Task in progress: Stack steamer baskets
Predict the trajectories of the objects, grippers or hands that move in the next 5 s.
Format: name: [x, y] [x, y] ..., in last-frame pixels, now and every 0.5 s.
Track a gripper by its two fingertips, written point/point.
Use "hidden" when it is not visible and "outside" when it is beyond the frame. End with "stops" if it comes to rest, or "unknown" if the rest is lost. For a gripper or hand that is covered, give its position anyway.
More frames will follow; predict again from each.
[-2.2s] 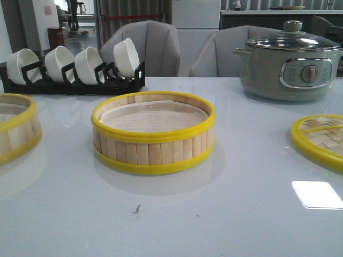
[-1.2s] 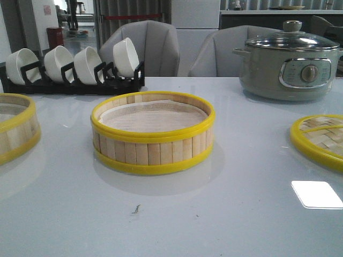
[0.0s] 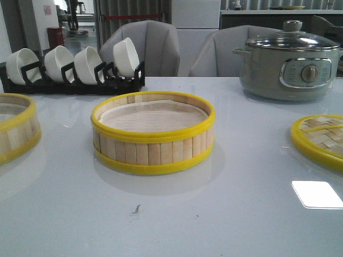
bamboo steamer basket with yellow rims: [14, 128] [14, 128] [14, 128] [14, 128] [14, 126] [17, 115] [69, 78] [128, 82] [145, 97] [148, 93] [151, 93]
robot's left gripper: outside outside outside/[10, 96] outside/[17, 118] outside/[17, 121] [6, 110]/[14, 110] [88, 45]/[95, 46] [170, 52]/[177, 53] [173, 84]/[180, 86] [185, 95]/[192, 96] [186, 93]/[193, 94]

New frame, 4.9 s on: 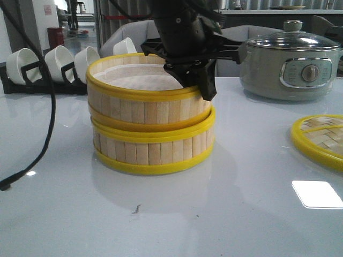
bamboo steamer basket with yellow rims: [150, 93] [154, 96] [152, 100] stops
robot's left gripper: [186, 93]/[193, 95] [189, 88]/[196, 89] [186, 90]/[193, 91] [186, 90]/[193, 91] [179, 87]/[198, 91] [176, 60]/[197, 64] outside outside outside outside outside

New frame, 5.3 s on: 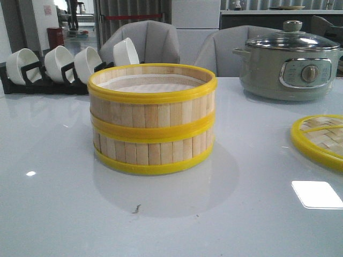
woven steamer lid with yellow rim: [328, 142] [328, 142] [328, 142] [328, 142] [328, 142] [328, 142] [328, 142] [328, 142] [322, 98] [253, 47] [168, 47]
robot's right gripper: outside outside outside outside outside outside outside outside outside [283, 8]/[298, 8] [165, 8]/[178, 10]

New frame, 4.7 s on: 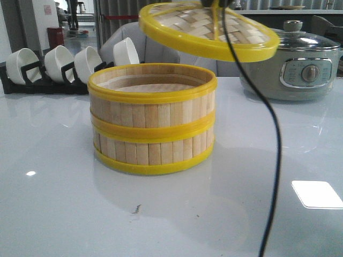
woven steamer lid with yellow rim: [209, 32] [153, 56] [155, 73] [154, 74] stops
robot's right gripper: outside [147, 24]/[161, 25] [149, 41]/[162, 41] [148, 42]/[161, 42] [147, 44]/[160, 43] [144, 18]/[167, 17] outside outside outside outside outside

